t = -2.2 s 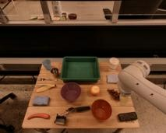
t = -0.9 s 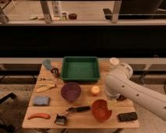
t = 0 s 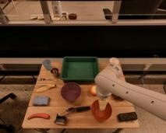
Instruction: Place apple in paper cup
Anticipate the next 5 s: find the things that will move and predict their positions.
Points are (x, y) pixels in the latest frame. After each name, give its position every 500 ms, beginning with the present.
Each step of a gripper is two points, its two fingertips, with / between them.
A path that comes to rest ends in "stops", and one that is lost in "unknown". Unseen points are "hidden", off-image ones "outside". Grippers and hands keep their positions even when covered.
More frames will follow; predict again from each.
robot's right gripper: (102, 107)/(98, 87) (99, 107)/(95, 88) (97, 107)/(92, 89) (95, 107)/(91, 90) (94, 109)/(90, 91) (91, 102)/(86, 84) (92, 97)/(87, 80) (95, 93)/(90, 76) (98, 95)/(93, 79) (97, 95)/(93, 79) (98, 96)/(94, 80)

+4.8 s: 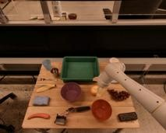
red-yellow apple: (95, 90) (96, 88) (97, 86) (98, 84) (98, 81) (99, 79) (100, 77) (99, 76) (98, 76) (97, 75) (95, 74)
robot's right gripper: (97, 95)/(94, 80) (99, 97)/(95, 82) (97, 96)/(93, 84) (95, 95)/(92, 84) (94, 89)/(93, 87) (96, 81)/(96, 80) (100, 75)/(99, 74) (97, 76)/(97, 75) (96, 76)/(96, 74) (95, 75)/(94, 73) (94, 74)/(94, 73)

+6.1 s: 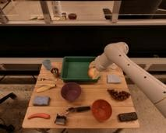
red-yellow apple: (93, 73) (94, 72) (94, 70) (106, 68) (112, 62) (112, 56) (116, 58) (115, 57) (116, 57) (116, 58) (114, 59)
robot's right gripper: (92, 71)/(92, 70) (94, 71)/(94, 69) (93, 69)/(93, 68) (105, 68)/(105, 66) (111, 59)/(111, 57) (112, 54)/(112, 53) (116, 57)/(116, 55) (114, 56)/(114, 55) (116, 56)/(116, 54) (116, 57)/(115, 56) (114, 58)/(114, 57)

